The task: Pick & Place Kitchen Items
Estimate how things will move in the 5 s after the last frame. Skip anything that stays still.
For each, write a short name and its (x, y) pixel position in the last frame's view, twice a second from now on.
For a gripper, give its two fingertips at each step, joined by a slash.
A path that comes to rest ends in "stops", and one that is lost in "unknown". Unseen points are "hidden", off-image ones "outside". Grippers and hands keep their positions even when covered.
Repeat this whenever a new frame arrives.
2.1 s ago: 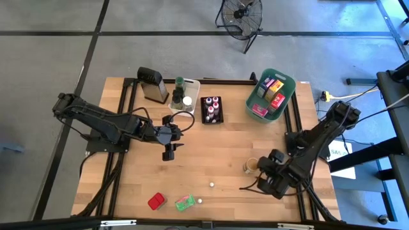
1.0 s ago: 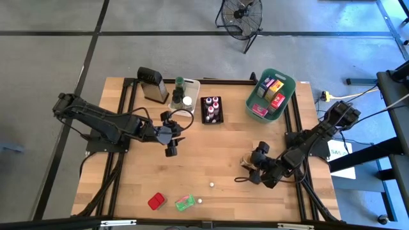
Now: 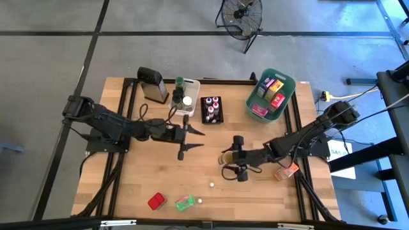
spice jar with tan lid: (226, 158) (223, 156) (223, 156) (222, 154) (223, 156) (221, 154) stops
robot's left gripper: (205, 135)/(204, 144) (209, 138)/(207, 147) (210, 139)/(205, 151) (216, 140)/(211, 157) (225, 142)/(221, 159) (224, 147)/(219, 163) (226, 143)/(221, 160) (228, 146)/(225, 162) (229, 147)/(226, 161) stops
robot's right gripper: (223, 166)/(222, 153) (220, 163)/(218, 150) (220, 163)/(218, 150) (218, 162)/(217, 149) (219, 163)/(217, 150) (218, 161)/(216, 148) stops

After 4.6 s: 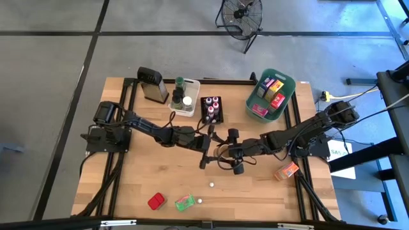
spice jar with tan lid: (220, 153) (220, 152) (220, 152) (219, 150) (212, 127) (194, 93) (193, 84) stops
robot's left gripper: (229, 146)/(225, 160) (228, 145)/(226, 158) (228, 146)/(226, 158) (228, 145)/(226, 158) (219, 124)/(219, 138) (194, 84)/(199, 95) (190, 74)/(197, 81) (193, 73)/(200, 79) (190, 71)/(198, 77) (190, 73)/(197, 79) (190, 75)/(198, 81)

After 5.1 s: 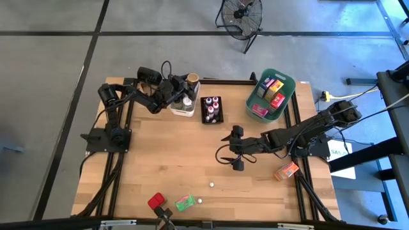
robot's left gripper: (190, 75)/(198, 81) (191, 76)/(199, 82) (190, 75)/(198, 82) (191, 76)/(199, 84) (193, 74)/(201, 83) (196, 84)/(198, 98) (183, 113)/(183, 130) (181, 128)/(178, 144) (180, 127)/(178, 143) (180, 125)/(179, 141) (179, 124)/(178, 140)
robot's right gripper: (221, 158)/(221, 141) (221, 158)/(221, 141) (221, 158)/(221, 141) (221, 158)/(221, 141) (221, 158)/(221, 141) (226, 172)/(222, 155) (222, 179)/(216, 162) (220, 188)/(212, 173) (228, 180)/(215, 167) (223, 185)/(208, 177) (222, 183)/(206, 177)

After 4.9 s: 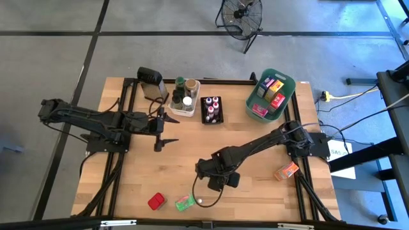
robot's left gripper: (180, 123)/(179, 139) (178, 126)/(177, 141) (174, 128)/(175, 142) stops
robot's right gripper: (222, 183)/(207, 177) (220, 186)/(205, 178) (218, 190)/(204, 181) (217, 188)/(204, 179) (213, 187)/(205, 181) (212, 186)/(208, 183) (217, 180)/(214, 178) (214, 146)/(213, 144) (215, 133)/(214, 131) (215, 122)/(215, 119) (218, 119)/(218, 116)

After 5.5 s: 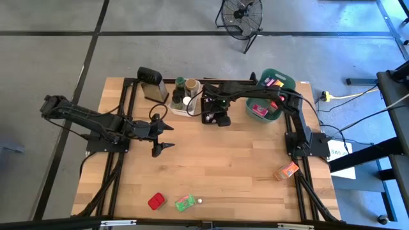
robot's right gripper: (218, 117)/(217, 114) (217, 117)/(216, 113) (216, 117)/(216, 113) (215, 117)/(214, 112) (218, 119)/(217, 114) (219, 128)/(218, 122) (219, 162)/(217, 155) (219, 172)/(218, 164) (221, 175)/(220, 167) (229, 179)/(228, 171) (208, 196)/(208, 187)

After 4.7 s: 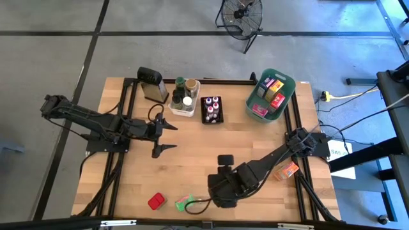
robot's left gripper: (178, 130)/(177, 146) (177, 133)/(176, 149) (176, 139)/(173, 156) (179, 143)/(175, 160) (181, 146)/(176, 162) stops
robot's right gripper: (220, 184)/(219, 175) (207, 200)/(206, 192) (206, 202)/(205, 193) (227, 193)/(225, 179) (270, 178)/(267, 163) (289, 176)/(287, 164) (289, 181)/(287, 169) (283, 179)/(282, 167) (285, 179)/(284, 164) (285, 183)/(283, 164) (282, 182)/(279, 163)

